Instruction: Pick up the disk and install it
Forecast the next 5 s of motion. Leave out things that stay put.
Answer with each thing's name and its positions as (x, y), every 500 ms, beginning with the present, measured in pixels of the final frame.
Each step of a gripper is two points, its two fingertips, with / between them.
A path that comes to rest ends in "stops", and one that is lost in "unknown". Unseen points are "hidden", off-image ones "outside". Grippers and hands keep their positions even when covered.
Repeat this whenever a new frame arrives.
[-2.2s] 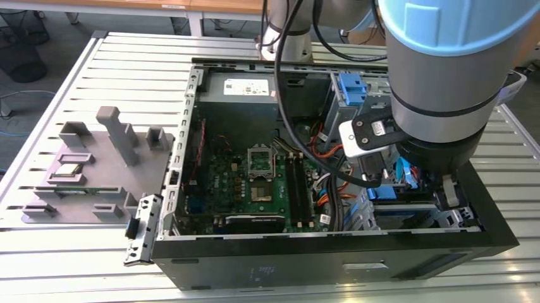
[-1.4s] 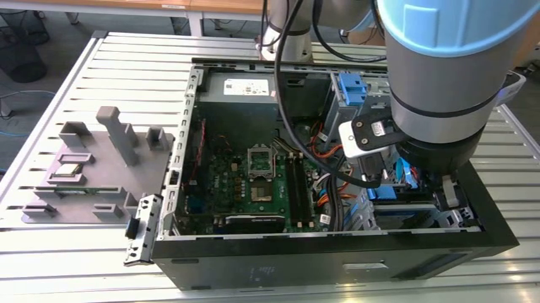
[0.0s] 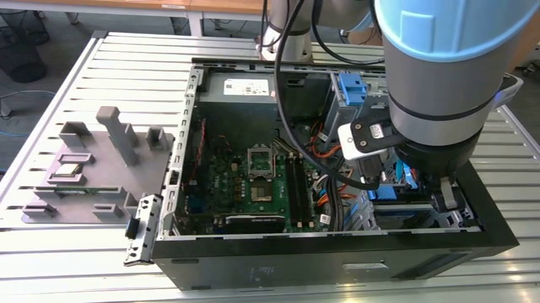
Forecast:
gripper: (429, 183)/(431, 188) (428, 184)/(430, 188) (428, 184)/(430, 188) (427, 183)/(430, 190) (428, 181)/(432, 190) (434, 174)/(438, 183) (439, 169)/(443, 179) (443, 165)/(447, 174) (443, 164)/(448, 174) (439, 165)/(443, 175) (427, 169)/(431, 178)

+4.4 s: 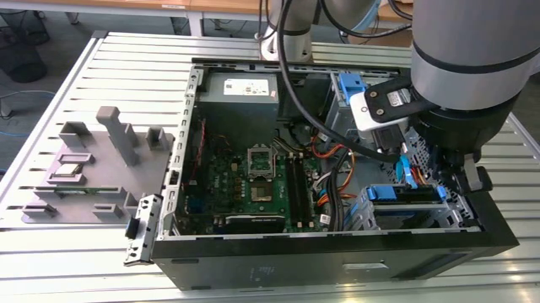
gripper: (441, 165)/(446, 174) (429, 168)/(433, 178) (417, 171)/(421, 181) (406, 173)/(409, 183) (395, 175)/(398, 184) (385, 176)/(388, 185) (385, 176)/(388, 185) (386, 174)/(389, 184) (387, 173)/(390, 182) (394, 172)/(397, 182) (404, 172)/(407, 182)

